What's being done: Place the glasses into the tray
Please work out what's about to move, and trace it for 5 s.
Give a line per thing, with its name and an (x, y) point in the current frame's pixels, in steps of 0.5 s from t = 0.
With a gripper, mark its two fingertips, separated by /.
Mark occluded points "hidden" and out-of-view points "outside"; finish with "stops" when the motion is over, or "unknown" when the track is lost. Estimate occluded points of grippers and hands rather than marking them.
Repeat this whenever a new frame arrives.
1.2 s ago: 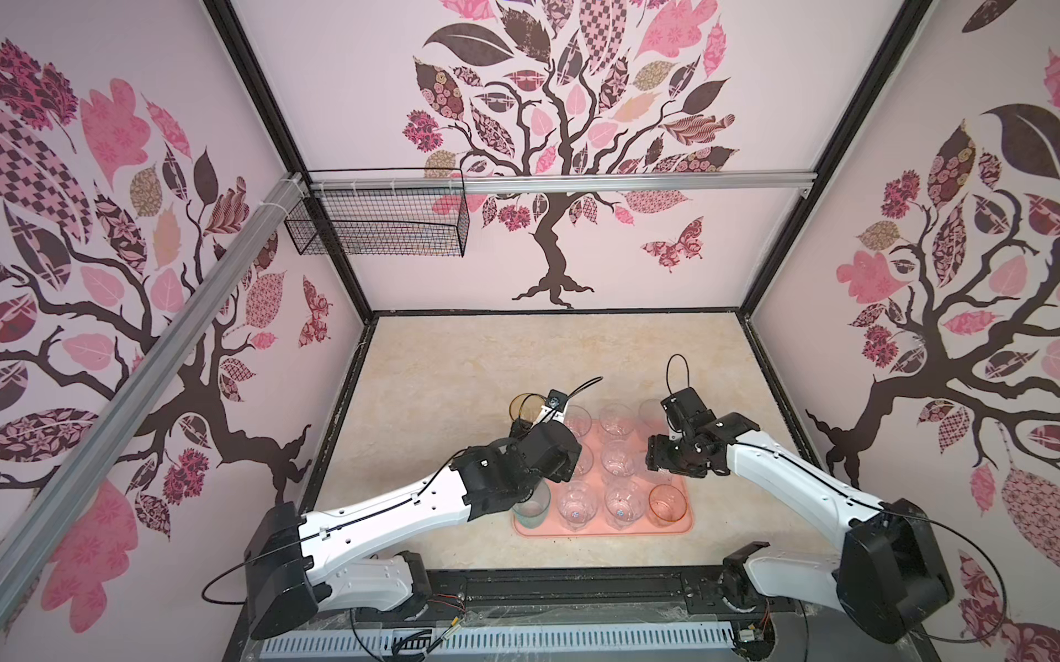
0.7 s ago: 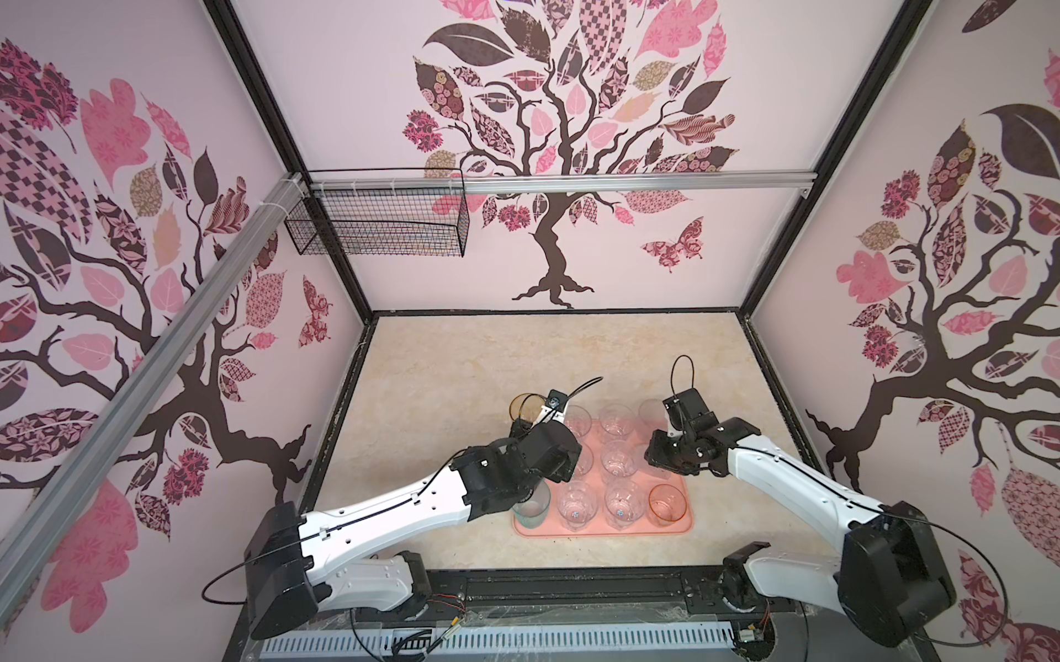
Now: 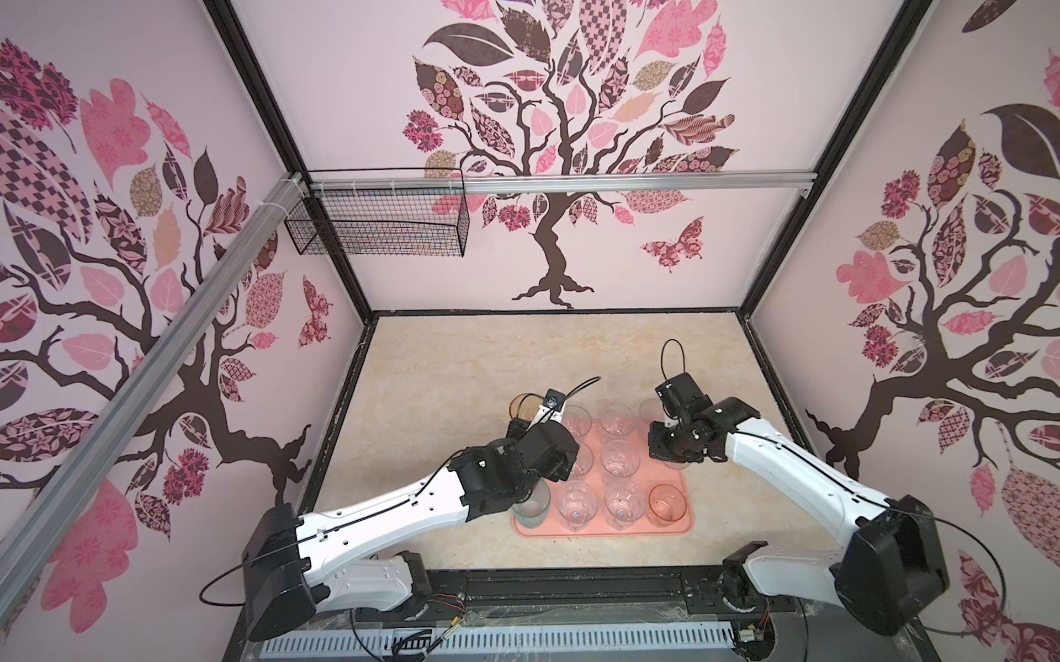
robot's left gripper: (534, 425)/(571, 441) (523, 421)/(560, 440) (542, 430)/(574, 458) (547, 428)/(577, 457) (505, 394)/(541, 413) (412, 373)/(455, 372) (362, 408)/(402, 392) (375, 417)/(412, 401) (389, 414)/(424, 402) (395, 403)/(429, 394) (399, 402)/(435, 394)
robot's right gripper: (655, 451)/(657, 452) (650, 461)/(654, 461) (642, 460)/(648, 460) (637, 450)/(652, 450) (661, 392)/(687, 394) (688, 380)/(733, 392) (707, 388)/(750, 407) (712, 395)/(754, 413) (702, 388)/(743, 404) (696, 386)/(736, 399) (689, 394)/(728, 404)

